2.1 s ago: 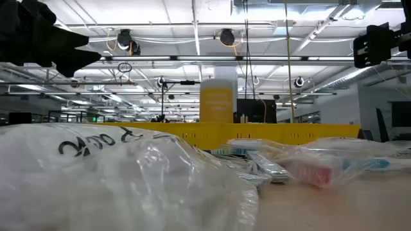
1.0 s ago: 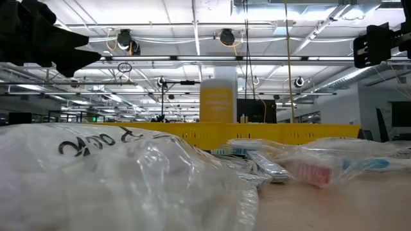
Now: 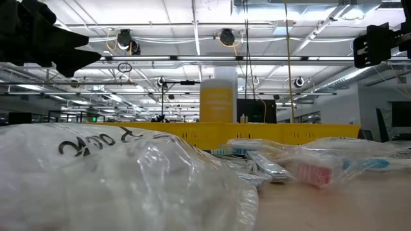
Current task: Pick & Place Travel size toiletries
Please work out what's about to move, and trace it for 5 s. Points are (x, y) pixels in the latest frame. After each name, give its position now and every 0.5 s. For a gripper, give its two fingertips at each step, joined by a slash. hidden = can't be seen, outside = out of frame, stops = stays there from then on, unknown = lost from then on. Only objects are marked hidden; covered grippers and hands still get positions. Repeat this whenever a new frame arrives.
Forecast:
robot's left gripper: (102, 54)/(89, 39) (102, 54)/(89, 39) (102, 54)/(89, 39) (102, 54)/(89, 39) (102, 54)/(89, 39) (102, 51)/(89, 35) (102, 54)/(93, 36) (103, 54)/(91, 29) (119, 50)/(107, 26) (134, 100)/(118, 83) (105, 158)/(96, 154)

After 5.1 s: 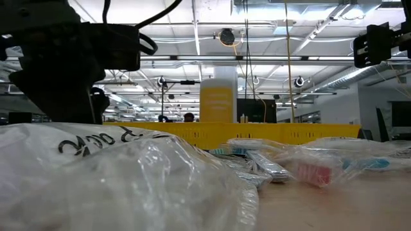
white plastic vanity pack: hidden hidden hidden hidden (133, 90) (151, 70) (143, 95) (138, 101) (137, 103) hidden hidden
robot's left gripper: (108, 158)/(100, 154) (116, 157)/(112, 153) (120, 155)/(114, 150) (118, 150)/(115, 146) (139, 102)/(138, 94) (160, 62)/(161, 55) (142, 91)/(144, 91) (138, 96)/(140, 96) (133, 99)/(138, 98) (142, 97)/(151, 88) (175, 23)/outside

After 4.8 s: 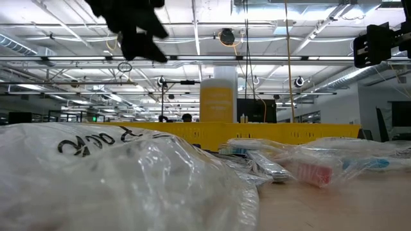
white plastic vanity pack: (119, 180) (119, 180) (119, 181) (121, 179) (123, 175) (121, 92) (125, 24) (143, 42) (140, 56) (134, 76) (129, 105)
robot's left gripper: (171, 56)/(170, 34) outside (142, 96)/(95, 72) (127, 157)/(68, 159) (118, 157)/(84, 159) (112, 92)/(111, 92) (128, 12)/(127, 11) (138, 38)/(138, 38) (138, 38)/(138, 38) (122, 73)/(122, 73) (121, 106)/(121, 106)

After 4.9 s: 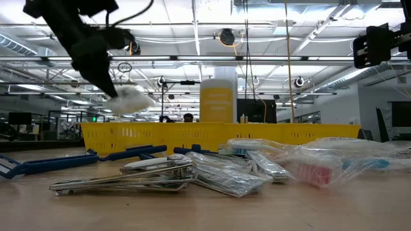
white plastic vanity pack: (128, 101) (129, 122) (132, 122) (134, 122) hidden hidden hidden hidden (134, 127) stops
robot's left gripper: (118, 98)/(118, 98) (115, 135)/(115, 135) (109, 147)/(110, 147) (120, 114)/(121, 113) (133, 124)/(135, 122) (133, 140)/(131, 141) (138, 122)/(136, 122) (170, 43)/(168, 38) (147, 11)/(145, 6) (138, 37)/(134, 31) (137, 39)/(134, 33)
robot's right gripper: outside/(370, 55) outside/(369, 55) outside/(370, 55) outside/(370, 55) outside/(370, 55) outside/(370, 55) outside/(370, 55) outside/(370, 55) outside/(364, 18) outside/(349, 2) (328, 54)/(314, 72)

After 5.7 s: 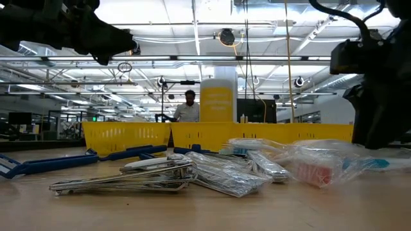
white plastic vanity pack: (344, 151) (338, 151) (335, 150) (334, 150) (329, 148) (325, 135) (298, 88) (267, 28) (258, 23) (255, 26) (255, 19)
robot's left gripper: (137, 42)/(134, 36) (138, 43)/(134, 37) (138, 43)/(134, 37) (138, 43)/(134, 37) (138, 43)/(134, 37) (137, 43)/(134, 37) (138, 40)/(135, 33) (168, 23)/(164, 15) (234, 2)/outside (235, 20)/(241, 15) (230, 28)/(236, 23)
robot's right gripper: (367, 151)/(355, 148) (361, 149)/(359, 149) (347, 125)/(347, 125) (363, 143)/(356, 143) (365, 163)/(355, 163) (364, 160)/(363, 160) (314, 99)/(313, 99) (280, 55)/(280, 55) (265, 53)/(265, 53) (264, 37)/(264, 37) (264, 38)/(264, 38)

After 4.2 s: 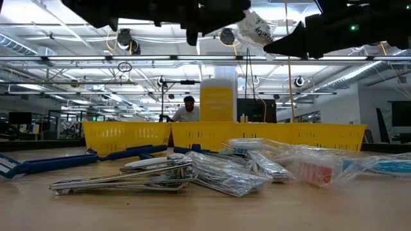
white plastic vanity pack: (255, 30) (255, 23) (255, 17) (255, 14) (254, 14) (253, 11) (250, 6) (225, 22) (167, 72) (131, 107) (131, 116)
robot's left gripper: (244, 14)/(248, 5) (234, 22)/(240, 17) (236, 25)/(241, 18) (235, 33)/(240, 27) (244, 28)/(249, 21) (244, 28)/(250, 21) (247, 25)/(247, 25) (205, 27)/(205, 27) (123, 80)/(123, 80) (108, 114)/(108, 114) (108, 109)/(110, 117)
robot's right gripper: (264, 50)/(264, 50) (264, 38)/(264, 38) (264, 38)/(264, 38) (264, 37)/(264, 37) (264, 37)/(264, 37) (264, 38)/(264, 38) (264, 39)/(264, 39) (286, 20)/(291, 27) (310, 1)/(312, 11) (310, 5)/(312, 14) (310, 5)/(312, 14)

